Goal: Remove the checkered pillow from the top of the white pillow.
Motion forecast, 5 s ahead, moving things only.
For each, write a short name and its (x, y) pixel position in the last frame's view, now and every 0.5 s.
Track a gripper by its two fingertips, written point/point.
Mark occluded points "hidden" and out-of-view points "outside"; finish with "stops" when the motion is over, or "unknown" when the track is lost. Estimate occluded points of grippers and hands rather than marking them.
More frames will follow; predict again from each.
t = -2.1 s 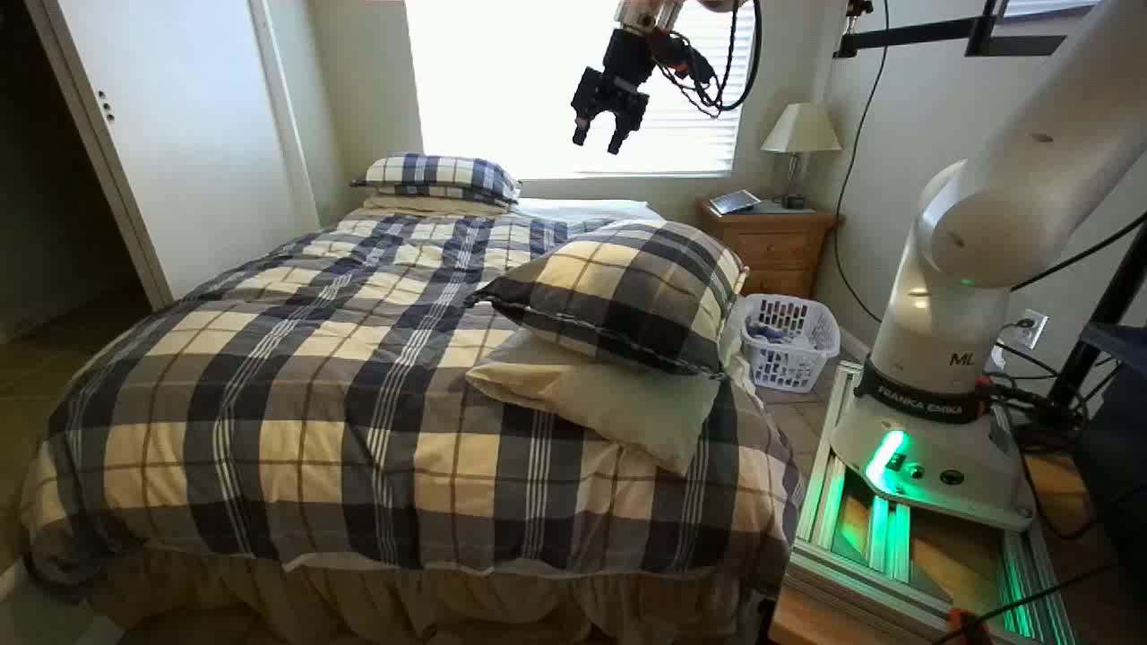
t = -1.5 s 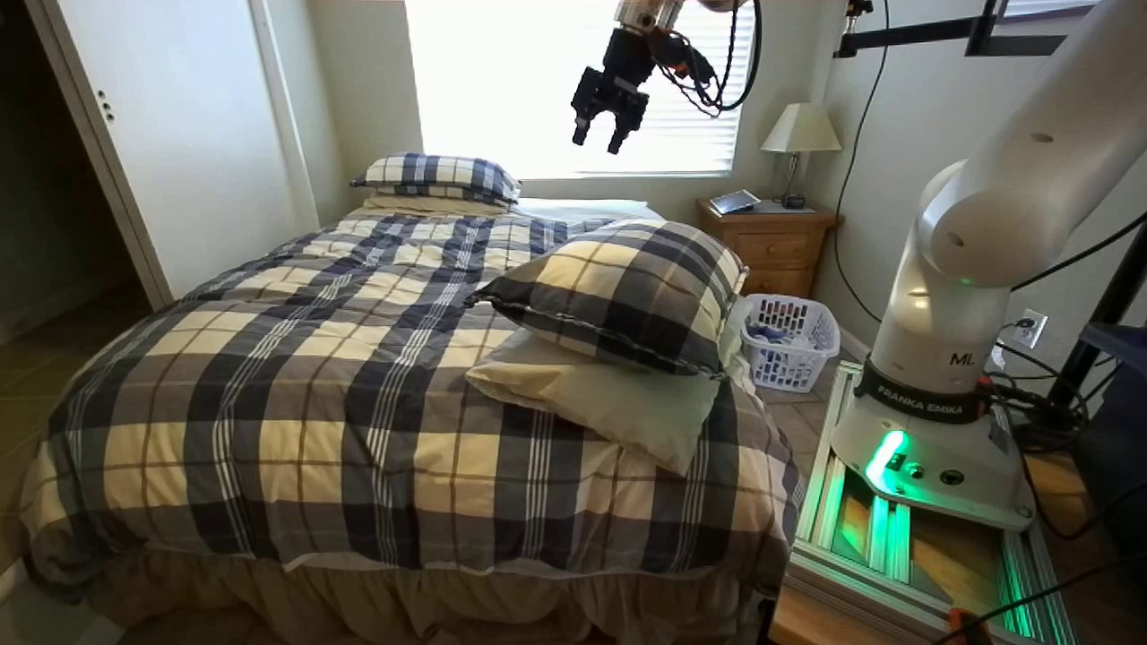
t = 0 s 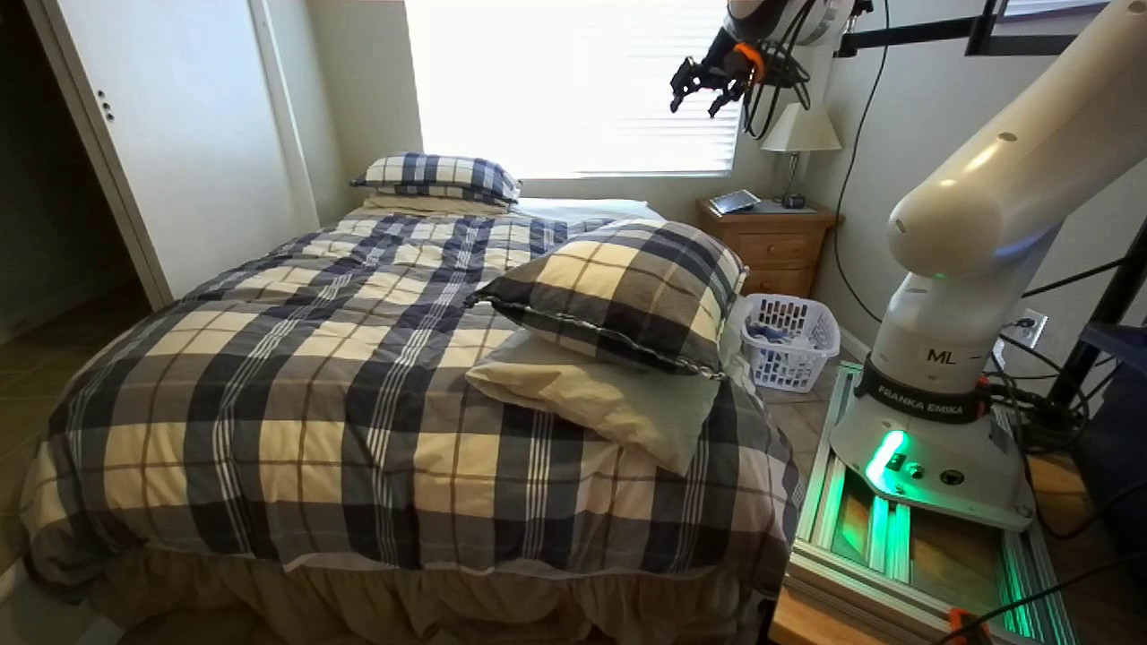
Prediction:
checkered pillow: (620, 296) (620, 296) (620, 296) (620, 296) (620, 296) (620, 297) (620, 299) (621, 301) (622, 299) (623, 295) (618, 271)
gripper: (709, 113)/(674, 110) (709, 113)/(674, 110) (706, 128)/(671, 122) (697, 168)/(662, 163) (684, 204)/(649, 207) (667, 228)/(632, 229) (663, 245)/(628, 246) (656, 252)/(633, 253) (645, 254)/(640, 254) (643, 244)/(640, 244) (646, 205)/(643, 205)

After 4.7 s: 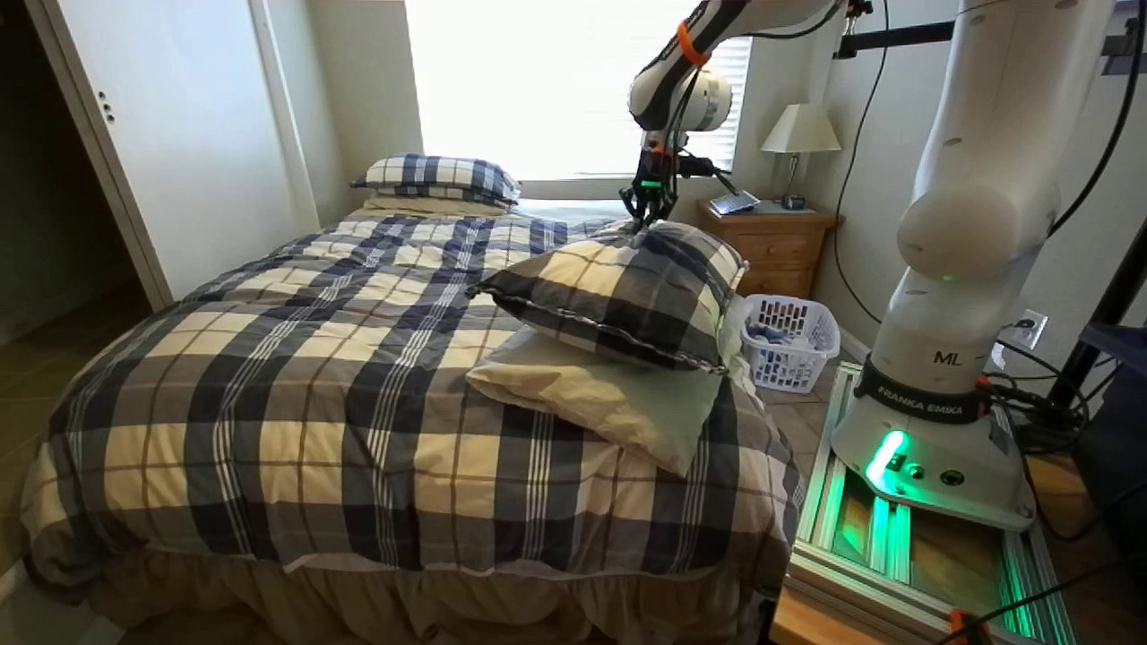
checkered pillow: (624, 294) (615, 259) (607, 225) (593, 199) (578, 175) (580, 172) (573, 195) (547, 189) (529, 192) (512, 196) (488, 209)
gripper: (643, 232)/(639, 232) (647, 196)/(644, 196) (639, 158)/(636, 158) (622, 110)/(618, 110) (608, 96)/(605, 96) (608, 99)/(605, 99) (599, 126)/(596, 126) (577, 121)/(574, 120) (556, 121)/(553, 121) (535, 125)/(532, 125) (513, 142)/(510, 141)

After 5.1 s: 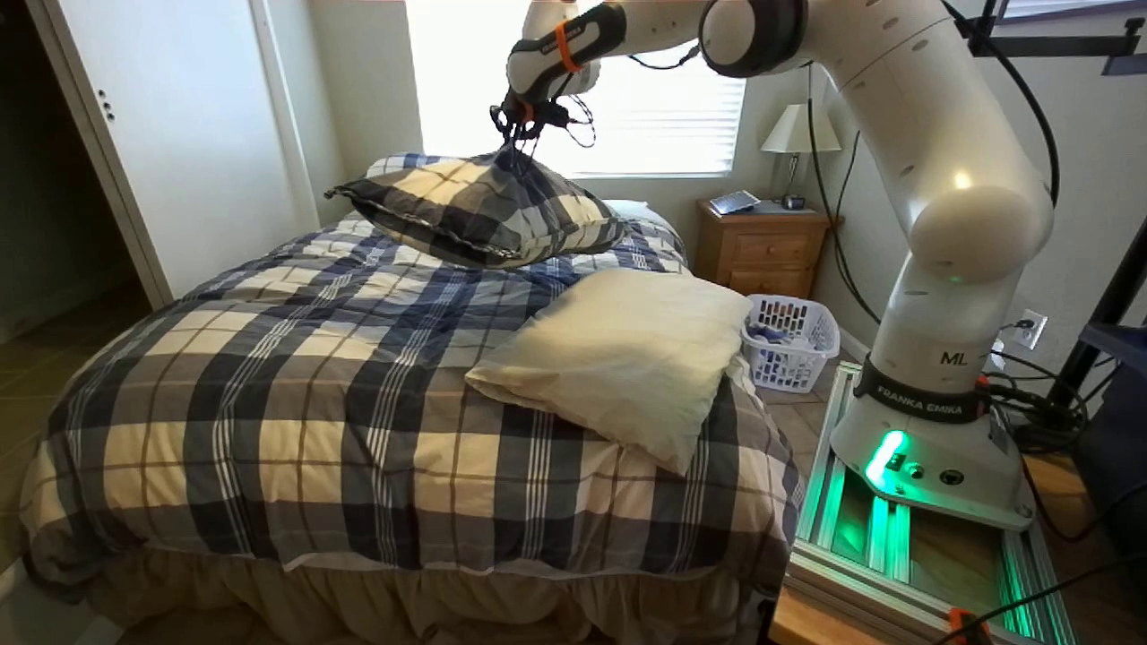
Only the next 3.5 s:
checkered pillow: (484, 211) (465, 223) (463, 232) (465, 248) (466, 292) stops
gripper: (510, 144)/(507, 143) (494, 159)/(491, 159) (491, 166)/(488, 165) (489, 172)/(485, 171) (481, 146)/(458, 143) (495, 120)/(457, 117) (525, 104)/(488, 104) (526, 105)/(490, 106)

